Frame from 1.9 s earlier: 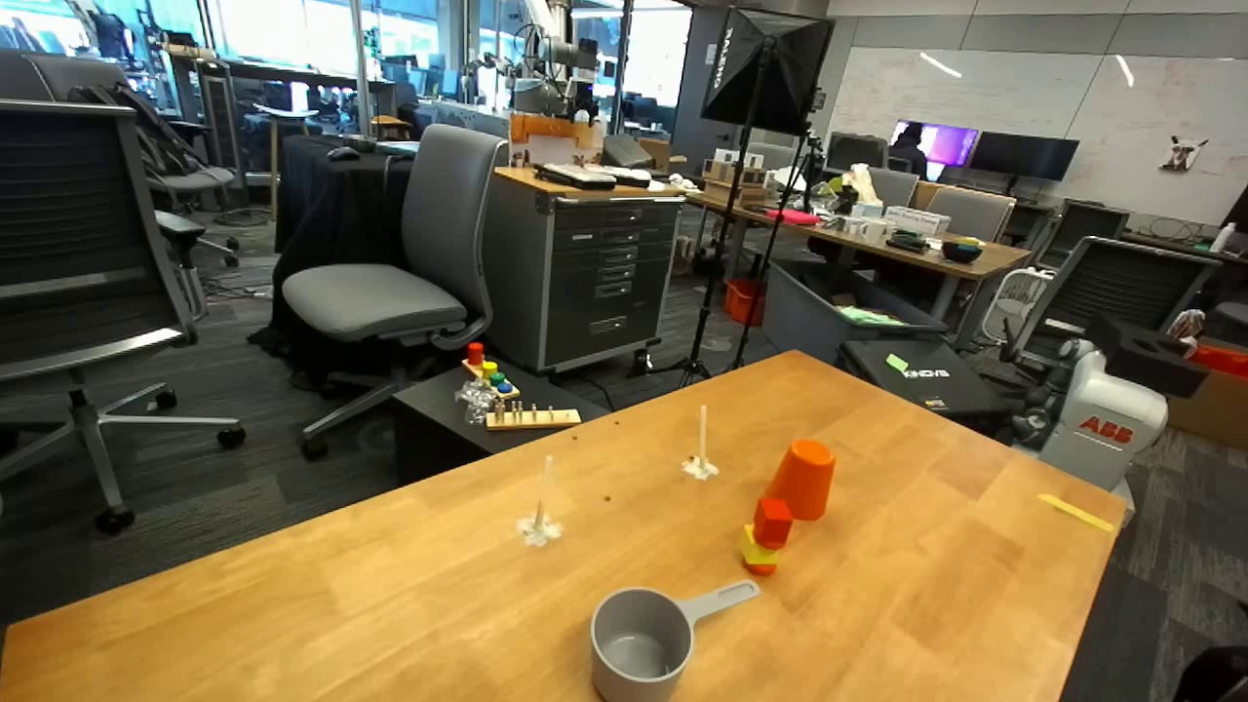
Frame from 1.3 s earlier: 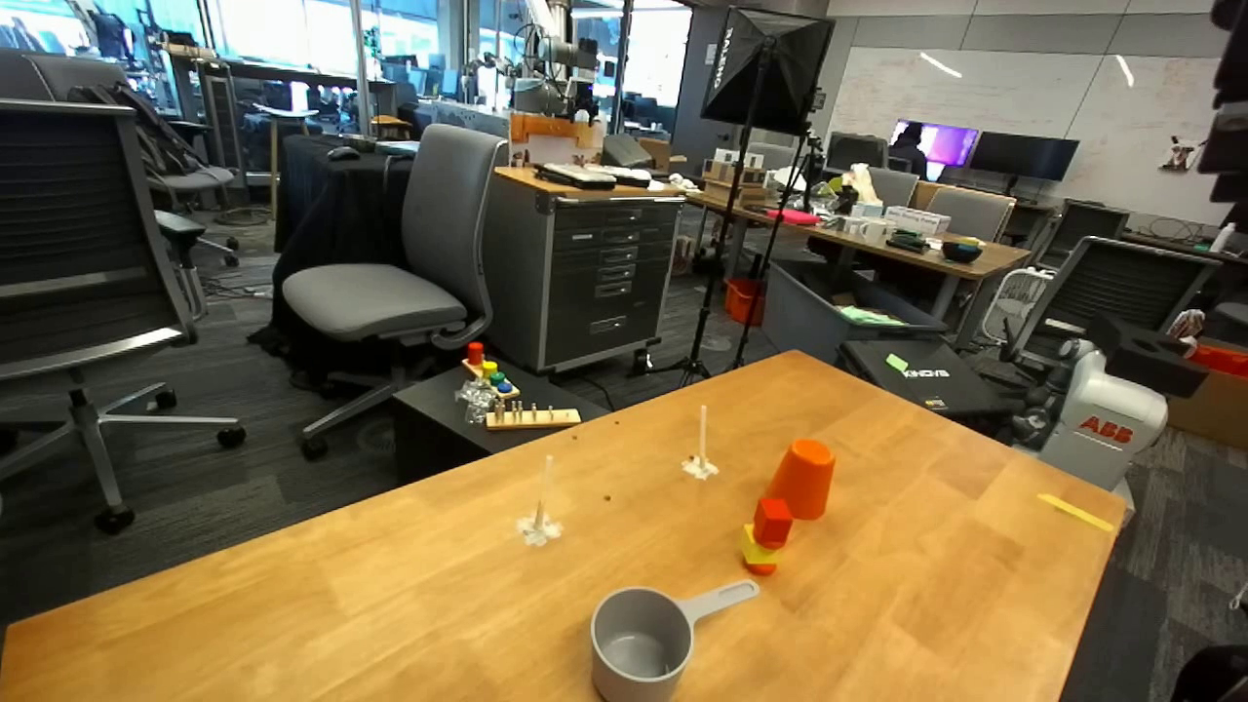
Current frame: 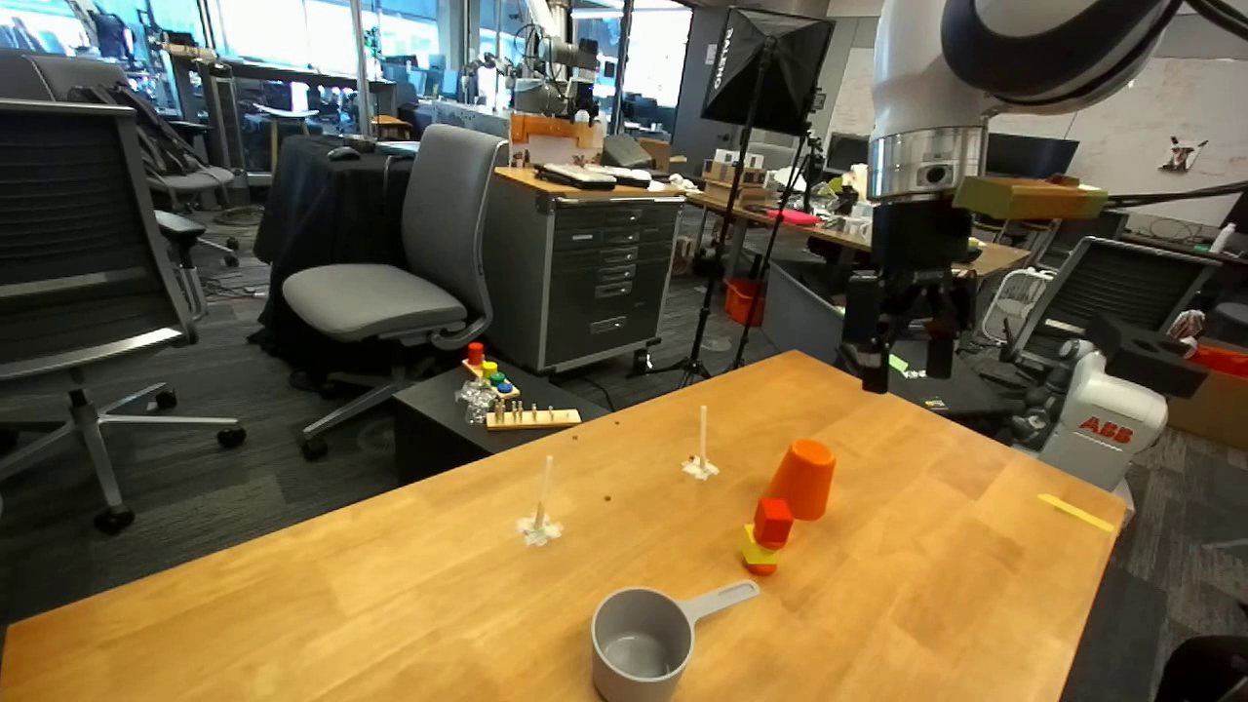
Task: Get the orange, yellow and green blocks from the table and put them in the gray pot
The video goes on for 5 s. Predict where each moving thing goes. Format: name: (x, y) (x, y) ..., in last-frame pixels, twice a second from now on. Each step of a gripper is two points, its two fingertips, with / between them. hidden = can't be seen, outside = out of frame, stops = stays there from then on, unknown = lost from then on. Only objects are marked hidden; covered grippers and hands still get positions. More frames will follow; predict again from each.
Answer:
gripper: (937, 377)/(878, 391) (935, 389)/(884, 413) (961, 425)/(941, 474) (921, 377)/(909, 425) (869, 380)/(835, 420) (875, 390)/(872, 434) (900, 376)/(915, 420) (848, 376)/(858, 420) (809, 353)/(822, 391) (719, 394)/(717, 428) (715, 438)/(713, 470)

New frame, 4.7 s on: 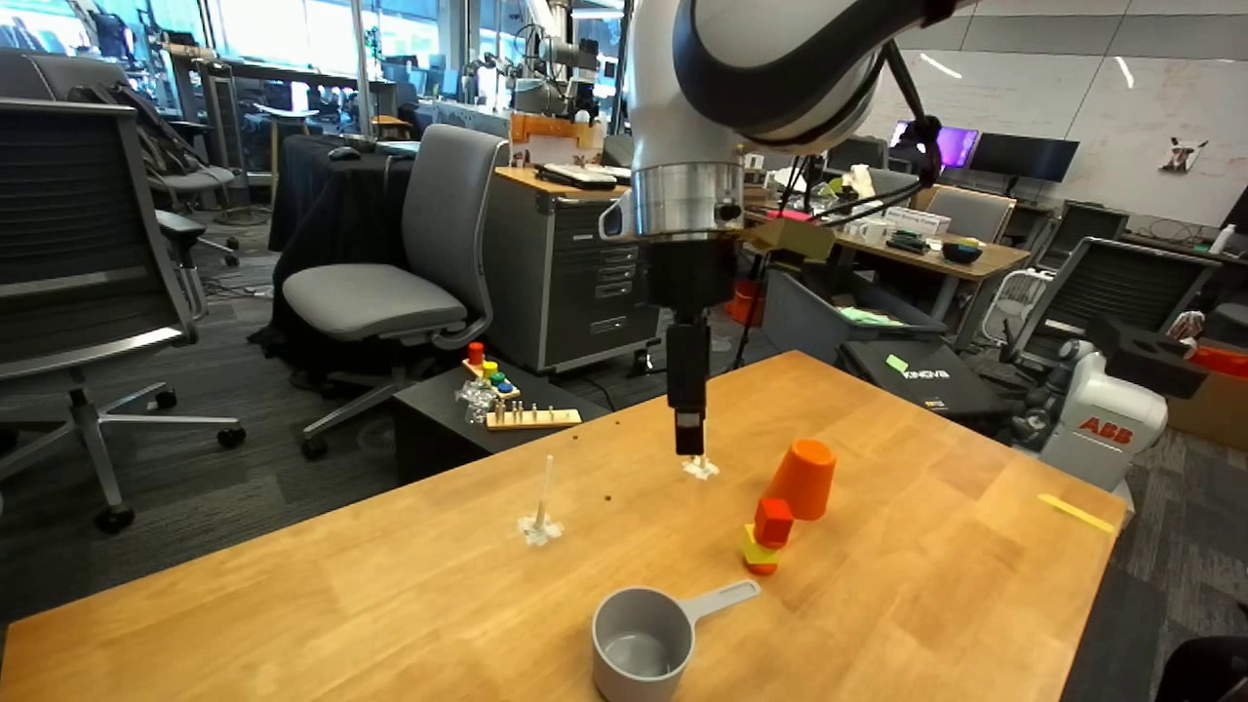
orange block: (772, 521) (772, 521) (772, 521) (772, 521) (772, 521) (772, 521) (772, 521) (772, 521) (772, 524) (748, 520) (708, 513)
gripper: (696, 418)/(693, 451) (732, 436)/(731, 467) (762, 378)/(765, 415) (752, 347)/(755, 391) (742, 426)/(744, 474) (754, 454)/(755, 502) (773, 473)/(776, 521) (779, 486)/(782, 535) (784, 503)/(785, 530) (785, 504)/(785, 523) (722, 495)/(723, 516)

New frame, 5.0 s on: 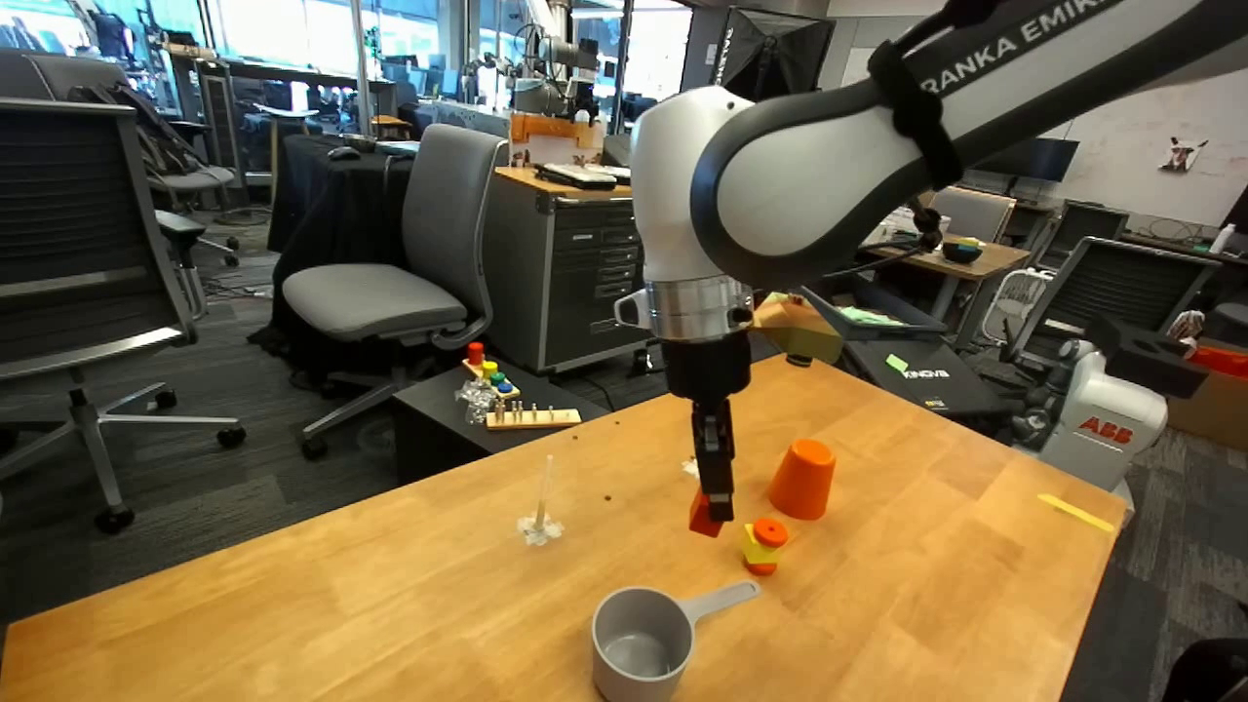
orange block: (708, 513) (649, 536) (635, 599) (633, 658) stops
gripper: (722, 495)/(723, 516) (666, 512)/(667, 537) (654, 566)/(654, 595) (650, 559)/(650, 617) (668, 495)/(665, 551) (710, 472)/(705, 516) (744, 487)/(741, 528) (768, 499)/(766, 540) (779, 497)/(775, 536) (783, 505)/(780, 544) (782, 513)/(779, 552)

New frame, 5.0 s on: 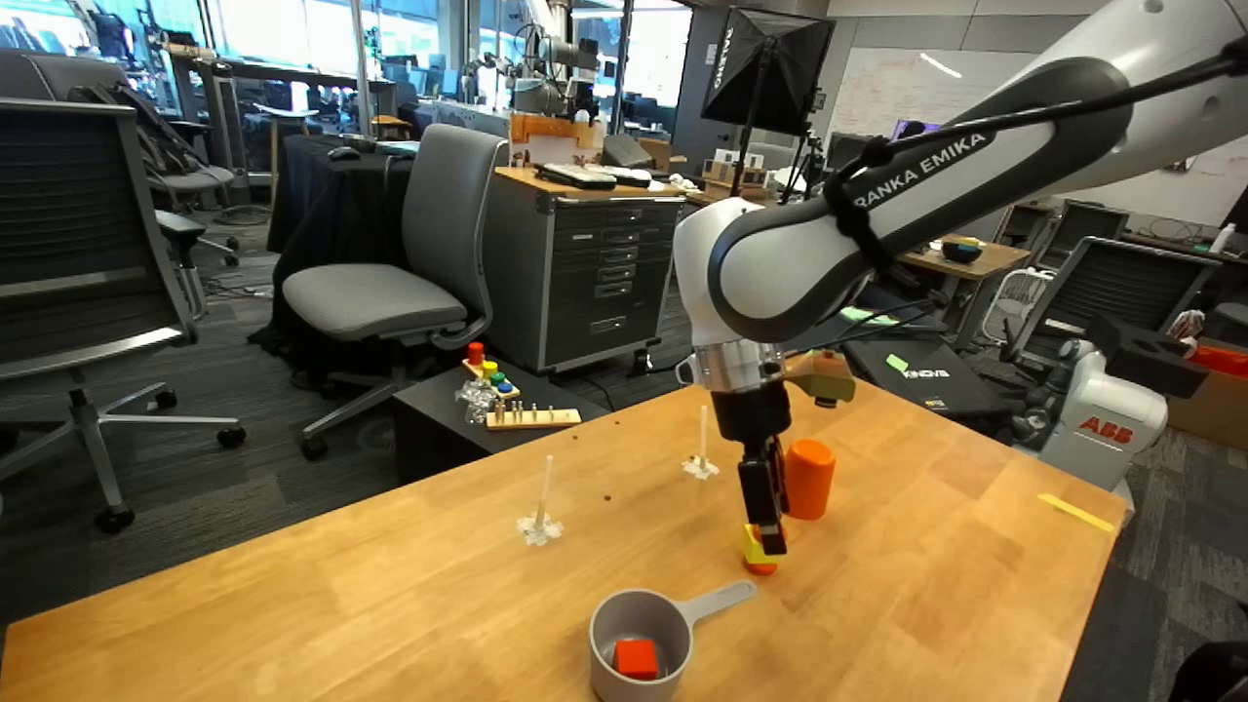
orange ring: (766, 534) (763, 568) (761, 596) stops
gripper: (782, 513)/(779, 552) (781, 529)/(779, 547) (779, 532)/(778, 537) (782, 511)/(782, 541) (817, 457)/(827, 502) (775, 444)/(781, 491) (718, 481)/(715, 528) (723, 490)/(718, 533) (744, 510)/(740, 554) (751, 525)/(748, 571) (755, 541)/(754, 563)

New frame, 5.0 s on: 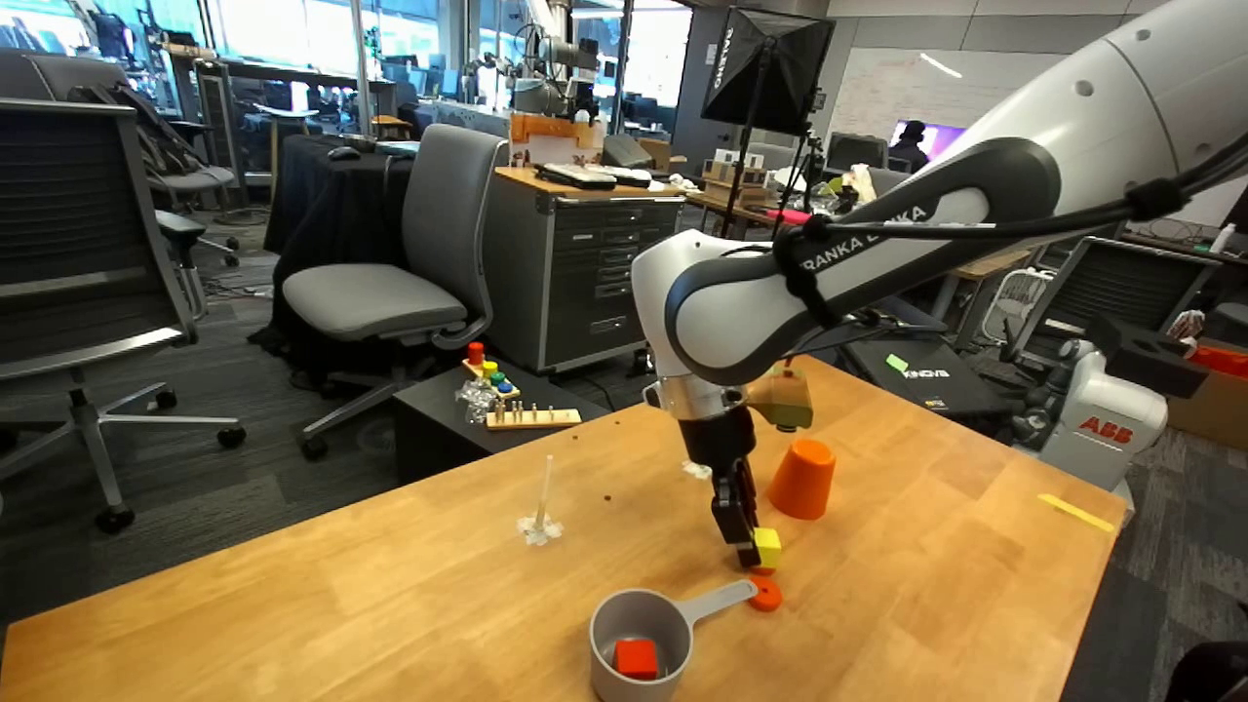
yellow block: (762, 548) (764, 544) (722, 514) (669, 499) (649, 552) (627, 621) (634, 629) stops
gripper: (755, 541)/(754, 563) (757, 539)/(756, 555) (718, 508)/(717, 524) (656, 488)/(655, 507) (629, 537)/(627, 559) (633, 572)/(630, 607) (641, 519)/(636, 578) (692, 427)/(686, 469) (803, 367)/(796, 393) (865, 377)/(856, 398) (855, 370)/(841, 390)

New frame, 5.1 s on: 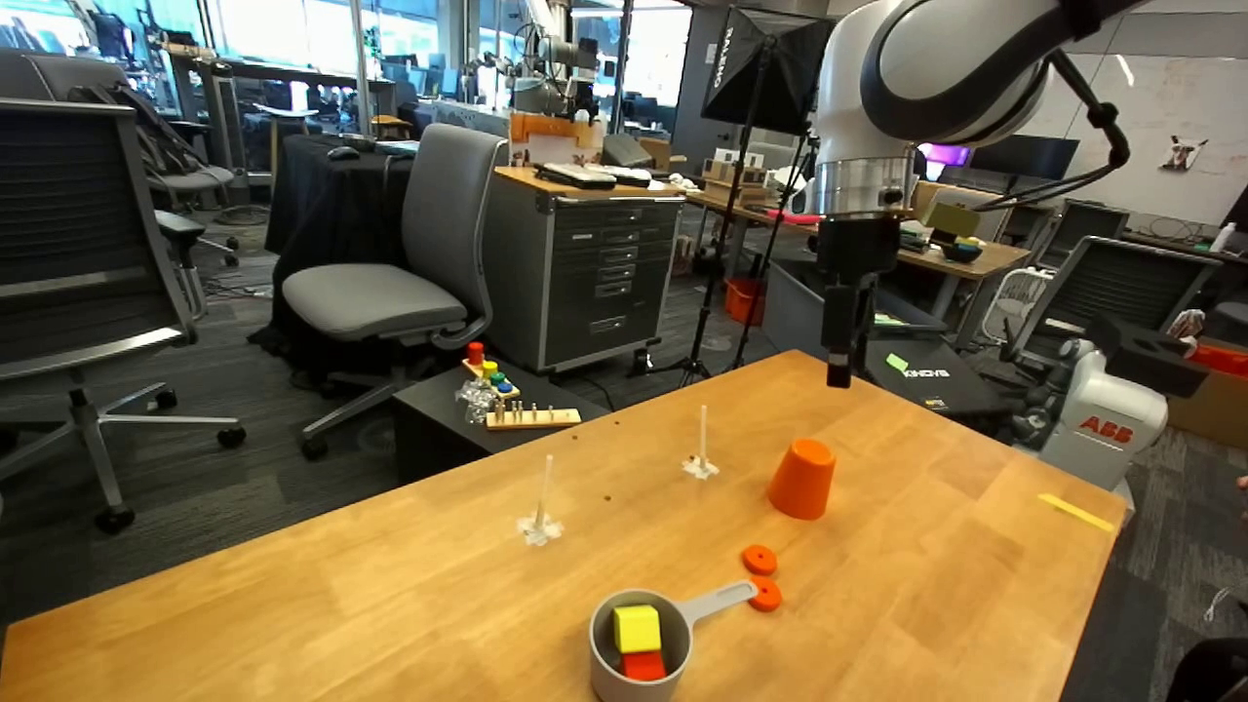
orange cup: (801, 480) (801, 480) (801, 480) (801, 480) (801, 480) (801, 480) (801, 480) (803, 477) (799, 454) (808, 417) (820, 380)
gripper: (856, 367)/(841, 388) (864, 376)/(843, 394) (878, 413)/(851, 432) (858, 420)/(828, 439) (826, 435)/(793, 455) (824, 436)/(789, 456) (832, 448)/(794, 466) (833, 457)/(805, 468) (828, 436)/(801, 446) (817, 374)/(788, 379) (834, 348)/(803, 346)

